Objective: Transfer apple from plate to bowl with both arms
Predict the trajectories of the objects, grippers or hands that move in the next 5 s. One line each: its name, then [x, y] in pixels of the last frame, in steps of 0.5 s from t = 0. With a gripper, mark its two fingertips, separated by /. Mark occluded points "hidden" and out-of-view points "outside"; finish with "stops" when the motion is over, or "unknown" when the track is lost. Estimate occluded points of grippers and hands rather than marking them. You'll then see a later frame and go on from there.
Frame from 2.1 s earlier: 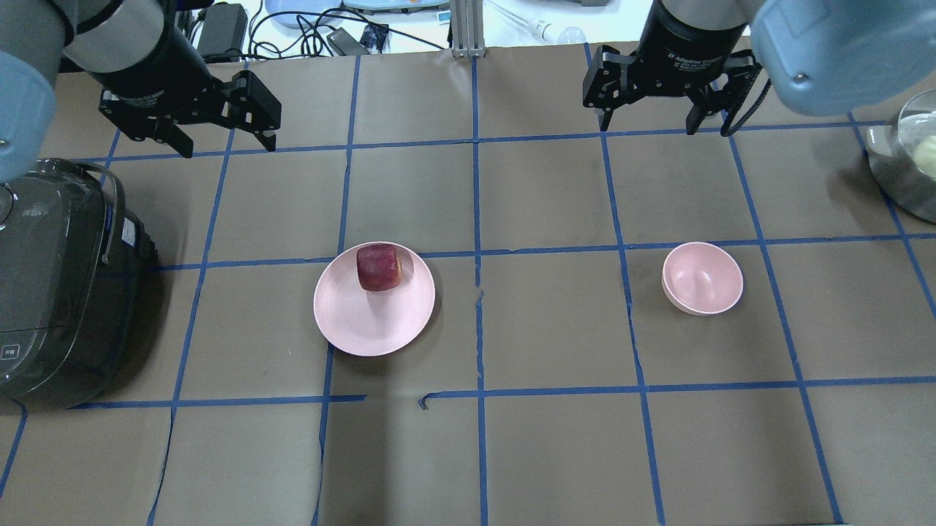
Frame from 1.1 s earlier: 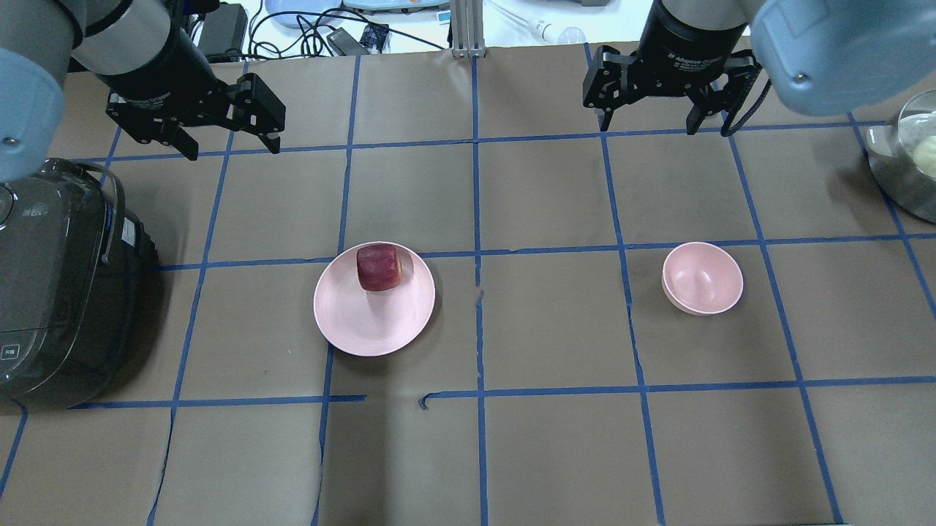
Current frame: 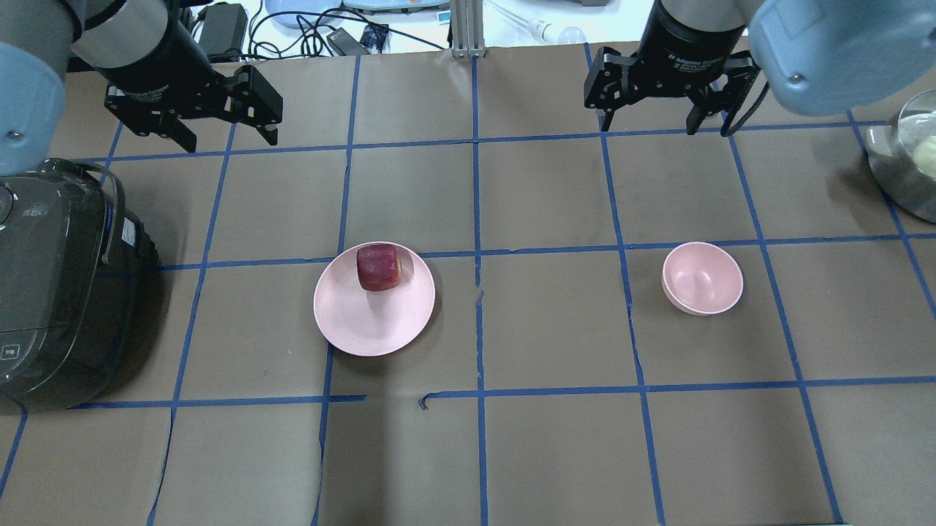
red apple: [379, 267] [379, 267] [379, 267] [379, 267] [379, 267] [378, 268] [377, 265] [374, 241] [381, 228] [409, 222] [467, 238]
small pink bowl: [702, 278] [702, 278] [702, 278] [702, 277] [704, 272] [695, 264] [646, 250] [574, 258] [556, 285] stops
robot's left gripper: [198, 146]/[273, 139] [194, 146]/[270, 139] [247, 187]/[316, 179] [314, 245]/[371, 235] [342, 257]/[396, 250] [351, 263]/[402, 256] [361, 268]/[398, 264] [355, 235]/[394, 230] [362, 227]/[401, 221] [388, 222]/[427, 213] [445, 238]/[484, 223]
robot's right gripper: [611, 122]/[689, 127] [659, 135]/[733, 141] [722, 193]/[787, 194] [709, 270]/[765, 271] [711, 277]/[752, 277] [728, 271]/[734, 271] [676, 250]/[679, 251] [597, 263]/[600, 264] [581, 284]/[596, 286] [589, 231]/[641, 237] [627, 154]/[704, 160]

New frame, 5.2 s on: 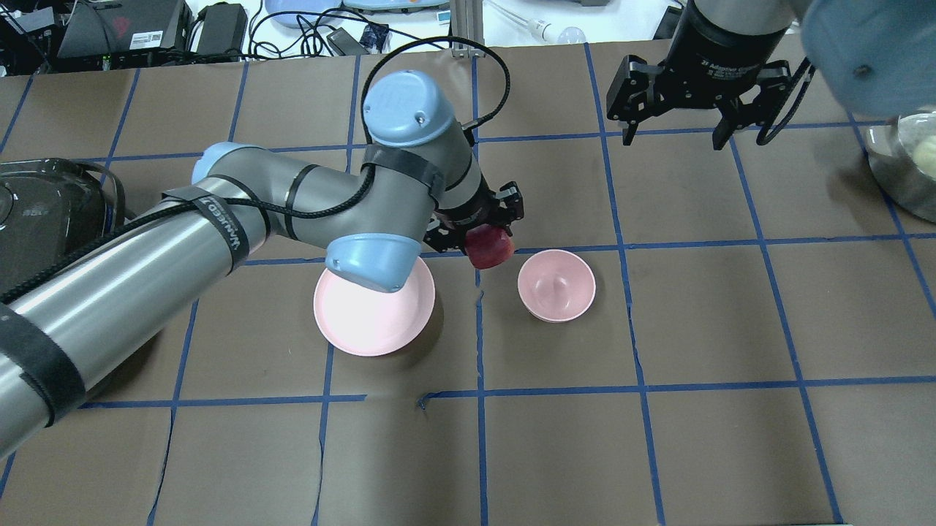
red apple: [488, 245] [548, 277] [562, 290] [561, 291] stops
robot's left gripper: [471, 248]/[509, 231] [530, 277]/[568, 261] [539, 291]/[578, 276] [526, 278]/[581, 264] [440, 227]/[495, 216] [285, 187]/[350, 183] [201, 144]/[278, 135] stops
robot's right gripper: [631, 135]/[712, 141] [631, 117]/[714, 124] stops

